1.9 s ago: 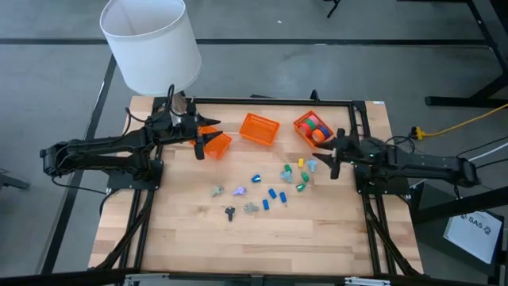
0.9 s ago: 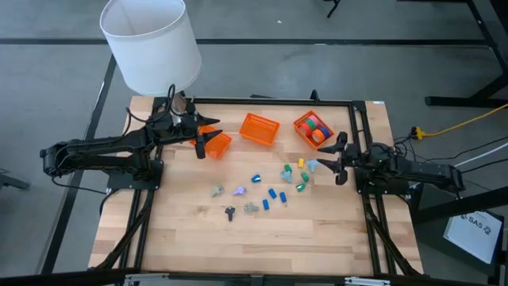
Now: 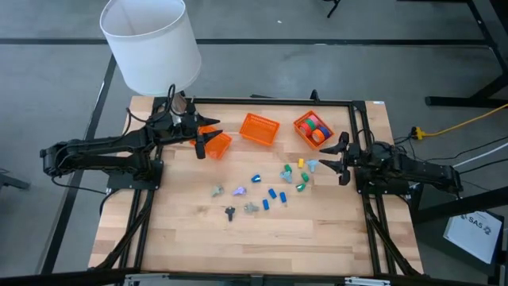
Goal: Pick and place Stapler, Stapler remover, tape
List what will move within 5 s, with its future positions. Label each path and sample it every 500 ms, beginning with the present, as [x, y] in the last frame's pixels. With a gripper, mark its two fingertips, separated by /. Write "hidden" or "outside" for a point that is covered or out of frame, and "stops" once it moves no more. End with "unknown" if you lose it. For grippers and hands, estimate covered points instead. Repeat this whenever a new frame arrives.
robot's left gripper: [220, 121]/[222, 130] [221, 123]/[223, 132] [221, 125]/[223, 133] [221, 123]/[223, 131] [228, 137]/[228, 145] [240, 153]/[239, 163] [249, 158]/[250, 167] [253, 166]/[252, 175] [257, 170]/[257, 178] [256, 172]/[258, 182] [254, 172]/[257, 183]

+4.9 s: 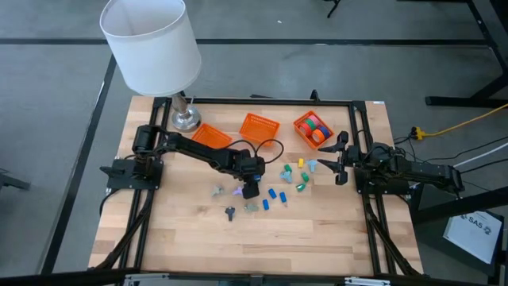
robot's left gripper: [254, 172]/[257, 183] [254, 173]/[257, 184] [254, 173]/[256, 182] [254, 171]/[255, 174] [256, 158]/[258, 161] [256, 127]/[258, 129] [254, 119]/[256, 121] [256, 123]/[258, 125] stops

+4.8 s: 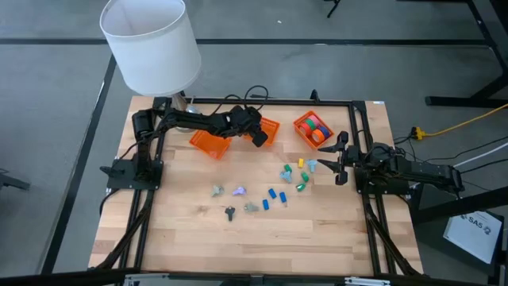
robot's left gripper: [256, 122]/[260, 126] [256, 121]/[261, 126] [266, 130]/[269, 137] [265, 166]/[265, 173] [242, 177]/[243, 187] [235, 185]/[238, 196] [235, 183]/[236, 194] [235, 184]/[235, 195] [236, 187]/[236, 189] [235, 160]/[235, 162] [219, 138]/[219, 139]

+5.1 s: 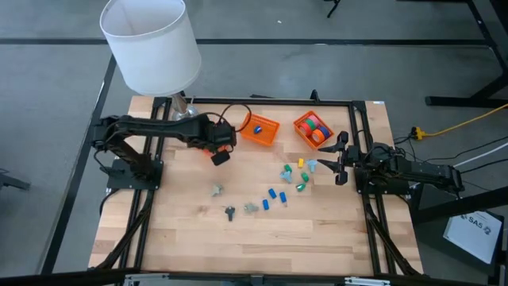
grey T-shaped piece: [251, 208] [251, 208] [251, 208] [251, 208] [251, 208] [251, 208] [251, 208] [251, 208] hidden [237, 211] [237, 211]
robot's left gripper: [215, 138]/[216, 140] [216, 145]/[216, 147] [215, 140]/[217, 144] [215, 138]/[218, 146] [219, 136]/[223, 146] [247, 157]/[246, 169] [273, 183]/[267, 193] [277, 193]/[269, 199] [268, 201]/[259, 207] [263, 204]/[260, 206] [264, 179]/[262, 182]

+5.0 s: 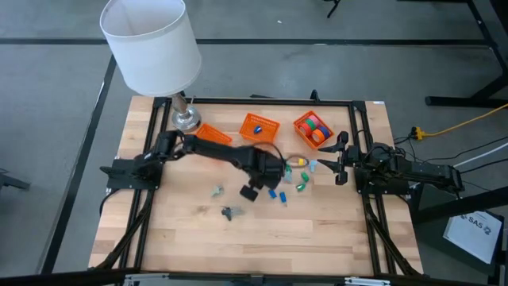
robot's left gripper: [264, 179]/[262, 182] [268, 136]/[267, 139] [261, 126]/[262, 129] [260, 128]/[261, 132] [264, 126]/[266, 130] [269, 124]/[271, 131] [279, 147]/[277, 155] [283, 175]/[278, 182] [289, 187]/[284, 193] [279, 189]/[274, 195] [276, 190]/[271, 196]

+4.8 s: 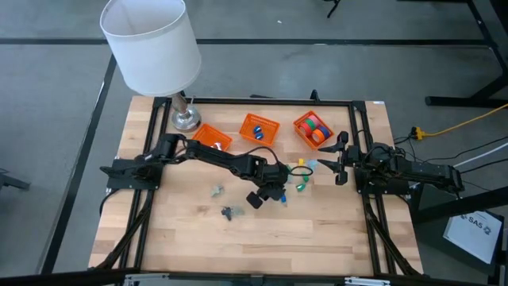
robot's left gripper: [278, 190]/[273, 196] [273, 189]/[269, 194] [264, 179]/[261, 186] [259, 177]/[258, 183] [259, 179]/[258, 184] [261, 168]/[261, 171] [264, 144]/[264, 147] [258, 111]/[260, 114] [257, 113]/[258, 115] [256, 123]/[257, 125] [253, 117]/[256, 122]

